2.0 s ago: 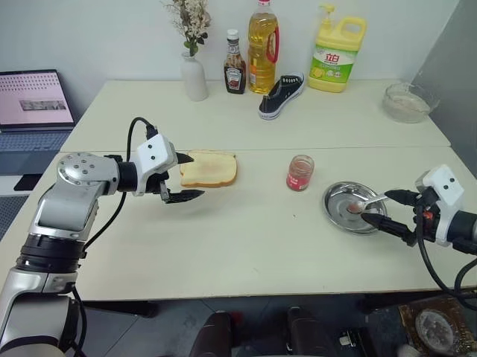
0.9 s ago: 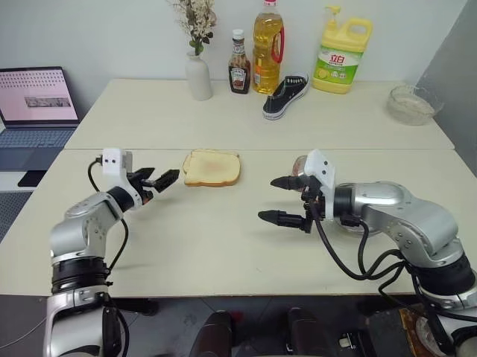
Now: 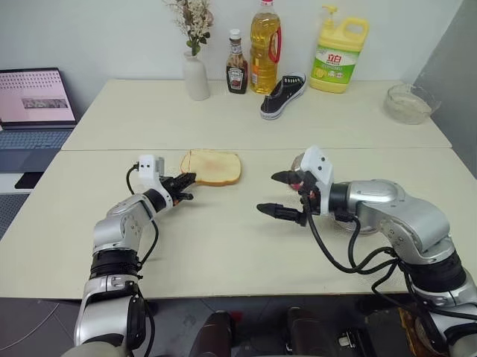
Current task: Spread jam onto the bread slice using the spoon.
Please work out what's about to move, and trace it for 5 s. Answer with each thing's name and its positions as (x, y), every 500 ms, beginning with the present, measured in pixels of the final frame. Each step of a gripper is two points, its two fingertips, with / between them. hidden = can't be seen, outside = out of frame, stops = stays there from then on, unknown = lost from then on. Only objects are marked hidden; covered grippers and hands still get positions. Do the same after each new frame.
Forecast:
bread slice: (214, 167) (240, 181) (262, 208) (281, 221) (279, 239) (284, 231) (286, 226) stops
left gripper: (196, 174)/(194, 177) (222, 175)/(216, 170) (253, 203)/(249, 197) (270, 216)/(266, 208) (262, 225)/(260, 219) (274, 209)/(272, 204) (279, 205)/(277, 196) (278, 211)/(275, 190) (277, 218)/(273, 185) (275, 221)/(271, 184) (276, 218)/(272, 181)
right gripper: (256, 207)/(271, 177) (288, 188)/(303, 161) (309, 182)/(326, 155) (320, 187)/(340, 161) (333, 195)/(353, 169) (345, 211)/(364, 186) (356, 212)/(373, 192) (367, 203)/(376, 187) (379, 193)/(378, 183) (381, 189)/(378, 183) (375, 190)/(366, 178)

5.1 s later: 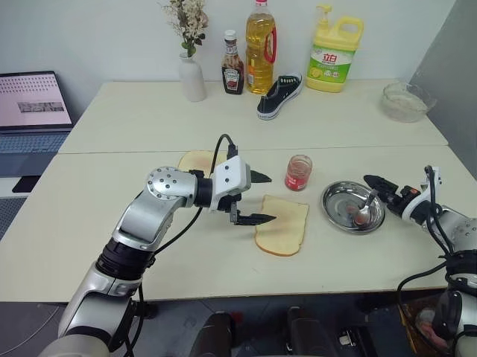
metal spoon: (367, 206) (370, 206) (371, 192) (329, 144) (317, 144) (306, 150) (306, 156) (306, 161) (305, 163) (304, 168) (304, 170)
left gripper: (277, 217)/(272, 181) (275, 216)/(270, 179) (273, 213)/(268, 177) (272, 203)/(265, 168) (269, 202)/(260, 168) (267, 201)/(257, 167) stops
right gripper: (373, 190)/(364, 177) (374, 187)/(371, 182) (375, 170)/(373, 165) (326, 120)/(324, 115) (314, 120)/(312, 115) (303, 127)/(300, 121) (303, 135)/(300, 129) (304, 143)/(301, 137) (304, 147)/(301, 142) (304, 156)/(301, 151) (305, 161)/(302, 156)

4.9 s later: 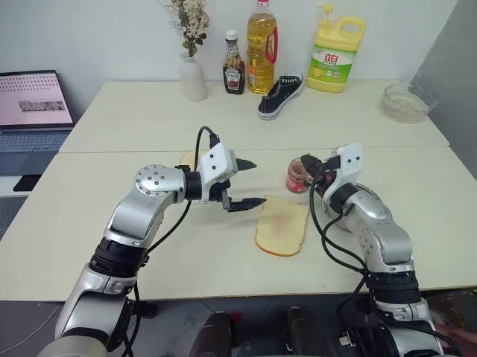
metal spoon: (303, 170) (306, 169) (311, 166) (312, 163) (314, 158) (318, 152) (318, 138) (284, 202) (287, 202) (288, 206) (288, 211)
left gripper: (267, 199)/(257, 166) (267, 199)/(256, 165) (266, 197)/(256, 164) (267, 195)/(257, 162) (267, 194)/(257, 161) (264, 197)/(254, 163) (252, 213)/(248, 177) (230, 248)/(236, 210) (233, 252)/(238, 213) stops
right gripper: (304, 161)/(301, 156) (308, 160)/(305, 155) (318, 158)/(316, 152) (320, 155)/(318, 149) (326, 148)/(324, 141) (340, 136)/(338, 130) (343, 120)/(341, 112) (285, 180)/(282, 175) (284, 186)/(282, 181) (291, 187)/(289, 181) (296, 192)/(293, 187)

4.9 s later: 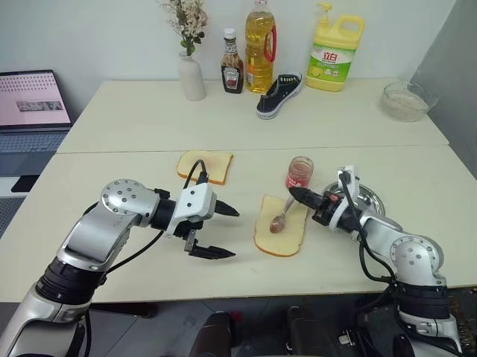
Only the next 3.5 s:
metal spoon: (284, 213) (306, 204) (282, 206) (303, 208) (294, 210) (305, 202) (354, 182) (364, 199)
left gripper: (236, 254)/(240, 216) (236, 253)/(239, 214) (236, 252)/(240, 213) (236, 251)/(239, 212) (237, 248)/(240, 210) (242, 243)/(245, 204) (262, 231)/(264, 191) (279, 231)/(281, 192)
right gripper: (291, 193)/(288, 188) (315, 186)/(312, 180) (291, 187)/(288, 181) (312, 192)/(309, 186) (303, 194)/(300, 188) (317, 186)/(314, 180) (373, 166)/(370, 159) (385, 190)/(381, 181)

